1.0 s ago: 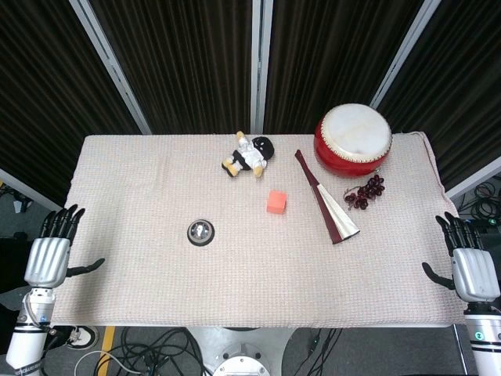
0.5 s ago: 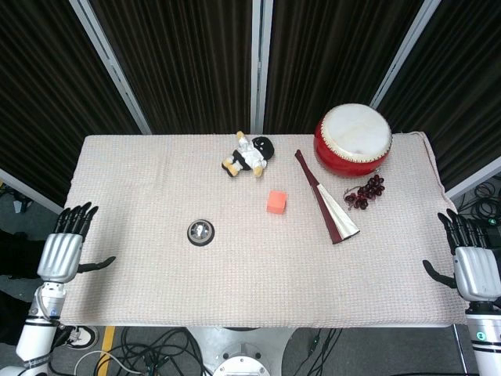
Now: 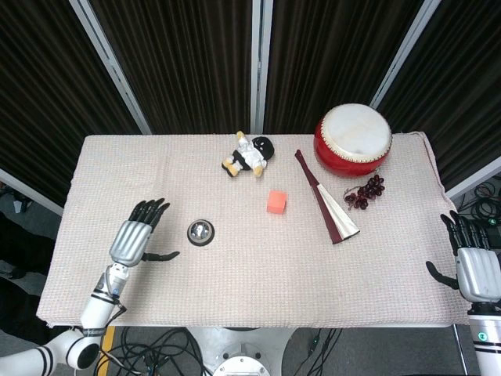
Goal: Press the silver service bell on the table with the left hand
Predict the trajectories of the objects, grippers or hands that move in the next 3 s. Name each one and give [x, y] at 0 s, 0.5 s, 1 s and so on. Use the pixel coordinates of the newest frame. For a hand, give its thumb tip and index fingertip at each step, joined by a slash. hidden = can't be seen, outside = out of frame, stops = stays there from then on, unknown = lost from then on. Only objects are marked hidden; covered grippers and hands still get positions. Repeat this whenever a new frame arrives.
left robot hand: [179, 253]/[169, 204] [206, 255]/[199, 210] [214, 258]/[208, 217] stops
right robot hand: [427, 262]/[441, 215] [430, 262]/[445, 215] [432, 261]/[448, 214] [433, 259]/[449, 212] [435, 258]/[452, 211] [434, 258]/[452, 211] [438, 258]/[456, 210]

